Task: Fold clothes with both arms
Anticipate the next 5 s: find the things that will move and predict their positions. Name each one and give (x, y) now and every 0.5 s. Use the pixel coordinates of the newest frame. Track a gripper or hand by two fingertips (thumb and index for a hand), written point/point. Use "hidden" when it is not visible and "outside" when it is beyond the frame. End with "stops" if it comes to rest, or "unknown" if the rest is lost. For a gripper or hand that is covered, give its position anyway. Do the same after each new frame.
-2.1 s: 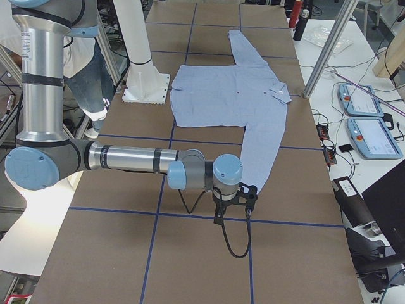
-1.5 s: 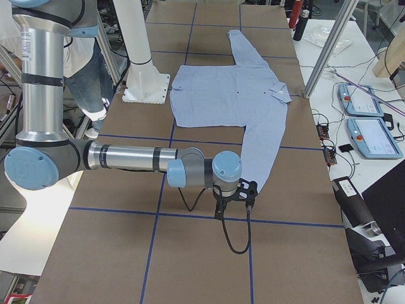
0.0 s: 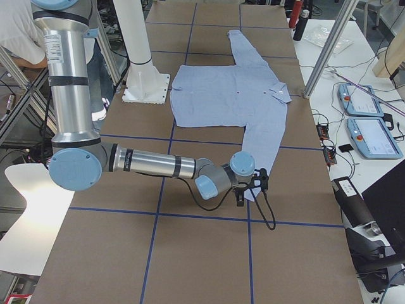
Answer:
robot's right gripper: (238, 182)/(239, 202) (240, 184)/(241, 201) (240, 184)/(240, 199) (239, 186)/(239, 198) (238, 190)/(238, 197) stops

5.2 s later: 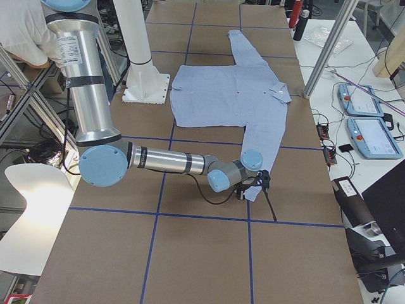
robot's right gripper: (238, 189)/(238, 196) (238, 190)/(238, 194) (240, 186)/(240, 186) (248, 152)/(248, 152) (247, 108)/(247, 108) (249, 78)/(249, 78) (252, 65)/(252, 66) (250, 64)/(250, 64) (246, 66)/(246, 67) (244, 66)/(244, 66) (239, 60)/(243, 64)

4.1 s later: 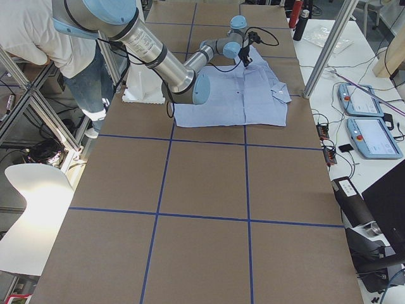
robot's left gripper: outside outside outside outside (237, 4)/(238, 9) (234, 20)/(236, 24) (232, 26)/(234, 29) (232, 29)/(233, 32) (232, 30)/(233, 32) stops
robot's right gripper: (246, 66)/(246, 66) (244, 65)/(244, 66) (238, 59)/(244, 63) (238, 56)/(246, 64) (241, 65)/(247, 75) (242, 76)/(247, 87) (241, 79)/(246, 90) (241, 80)/(246, 91) (241, 80)/(245, 91) stops

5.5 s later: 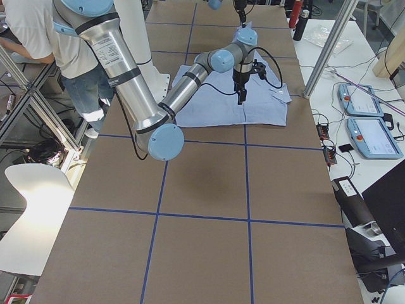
human hand: outside outside (28, 46)/(27, 51) (27, 51)/(24, 55) (25, 57)/(22, 61) (23, 62)/(20, 67) stops
robot's left gripper: (243, 28)/(243, 28) (254, 27)/(254, 27) (253, 43)/(253, 43) (249, 53)/(249, 53) (245, 69)/(245, 69) (234, 86)/(234, 86) (225, 92)/(228, 93) (223, 85)/(228, 87) (220, 63)/(223, 67) (217, 55)/(219, 58) (217, 54)/(219, 57)
robot's right gripper: (236, 92)/(240, 104) (235, 114)/(240, 128) (235, 123)/(239, 137) (235, 126)/(238, 141) (236, 127)/(239, 142) (236, 126)/(239, 141) (236, 125)/(240, 140) (234, 118)/(237, 134) (221, 113)/(221, 128) (198, 111)/(197, 124) (185, 112)/(183, 124)

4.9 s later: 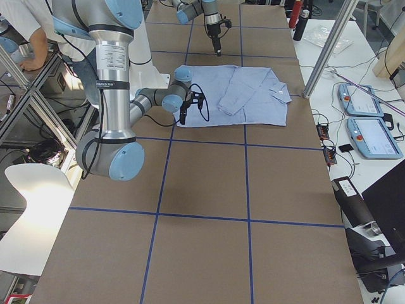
human hand: (23, 62)/(20, 67) (17, 60)/(15, 65) (13, 58)/(11, 63) (13, 58)/(11, 63) (14, 58)/(11, 63) (14, 58)/(11, 63) (14, 58)/(11, 63) (14, 58)/(11, 63) (14, 58)/(11, 63) (14, 58)/(11, 63) (21, 58)/(20, 64)
robot's left gripper: (217, 54)/(219, 57) (217, 54)/(219, 57) (217, 54)/(219, 57) (217, 54)/(219, 57) (217, 54)/(219, 57) (217, 54)/(219, 57) (217, 54)/(219, 57) (212, 55)/(214, 60) (190, 62)/(193, 68) (183, 64)/(186, 70) (183, 65)/(185, 70)
robot's right gripper: (186, 111)/(184, 124) (182, 118)/(180, 129) (180, 121)/(179, 128) (179, 124)/(178, 127) (179, 124)/(178, 128) (179, 124)/(178, 129) (178, 125)/(178, 125) (178, 119)/(178, 119) (180, 115)/(180, 115) (182, 113)/(182, 113) (183, 112)/(183, 112)

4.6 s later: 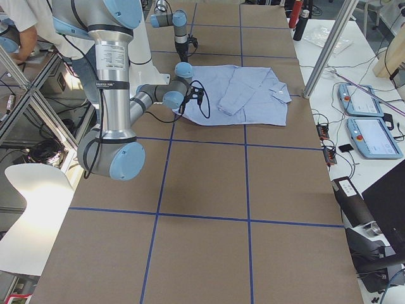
light blue long-sleeved shirt: (230, 94) (230, 94) (230, 94) (230, 94) (230, 94) (230, 94) (229, 93) (225, 92) stops
human hand: (14, 58)/(11, 63) (24, 59)/(23, 64) (34, 59)/(35, 64) (42, 58)/(44, 64) (45, 56)/(47, 62) (48, 54)/(50, 59) stops
robot's left gripper: (183, 65)/(185, 70) (183, 65)/(185, 70) (184, 65)/(185, 70) (184, 66)/(185, 70) (184, 66)/(185, 68) (184, 66)/(184, 67) (183, 63)/(183, 63) (179, 58)/(179, 58) (176, 54)/(176, 54) (184, 55)/(184, 55) (196, 54)/(196, 54)
robot's right gripper: (182, 112)/(182, 112) (183, 112)/(183, 113) (183, 113)/(183, 113) (184, 113)/(184, 113) (184, 113)/(184, 113) (184, 113)/(184, 113) (183, 110)/(183, 111) (174, 104)/(174, 104) (169, 101)/(169, 101) (178, 104)/(178, 105) (185, 107)/(185, 108)

